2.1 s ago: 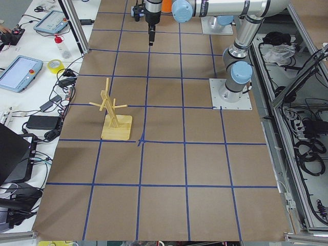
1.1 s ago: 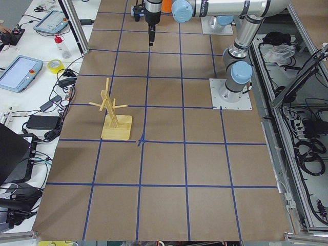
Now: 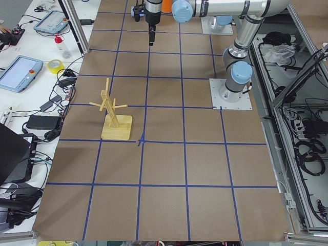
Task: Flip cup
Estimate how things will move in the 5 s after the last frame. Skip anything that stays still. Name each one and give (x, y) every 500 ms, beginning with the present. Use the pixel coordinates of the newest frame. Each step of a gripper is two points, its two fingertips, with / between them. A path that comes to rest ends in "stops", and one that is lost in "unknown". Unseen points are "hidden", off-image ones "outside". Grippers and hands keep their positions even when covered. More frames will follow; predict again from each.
light blue cup: (135, 11) (135, 11) (135, 11) (135, 11) (135, 11) (134, 10) (133, 10) (132, 18) (130, 26) (129, 35) (136, 46)
robot's right gripper: outside outside (135, 6)/outside (135, 12)/(137, 5) (136, 17)/(138, 10) (134, 18)/(136, 12) (131, 16)/(133, 10) (128, 20)/(129, 14) (130, 33)/(127, 25) (134, 43)/(127, 37) (142, 53)/(132, 50)

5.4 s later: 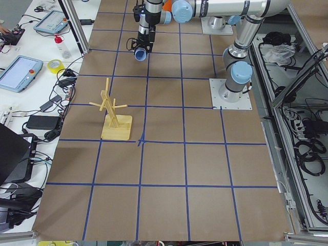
light blue cup: (140, 54) (143, 58) (144, 61) stops
robot's left gripper: (151, 46)/(151, 36) (151, 46)/(151, 36) (151, 46)/(151, 36) (151, 46)/(151, 36) (151, 46)/(151, 36) (151, 46)/(151, 36) (151, 47)/(151, 37) (150, 52)/(150, 40) (147, 62)/(148, 50) (145, 67)/(145, 55) (144, 63)/(144, 53)
robot's right gripper: (145, 57)/(135, 55) (149, 62)/(138, 61) (150, 64)/(139, 63) (149, 62)/(137, 60) (139, 49)/(128, 45) (130, 20)/(123, 14) outside outside outside outside outside

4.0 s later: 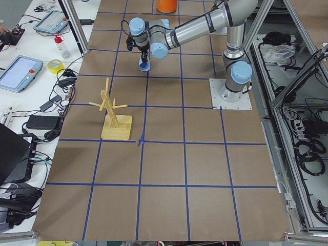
light blue cup: (145, 63) (145, 63) (145, 63) (140, 59) (130, 65) (124, 72) (124, 77) (124, 81) stops
robot's left gripper: (147, 62)/(148, 50) (145, 67)/(145, 55) (144, 63)/(144, 53) (141, 56)/(141, 55) (128, 56)/(128, 56) (123, 71)/(123, 70) (123, 74)/(123, 74) (124, 78)/(124, 76) (127, 72)/(128, 62) (138, 46)/(138, 36) (148, 38)/(149, 29)

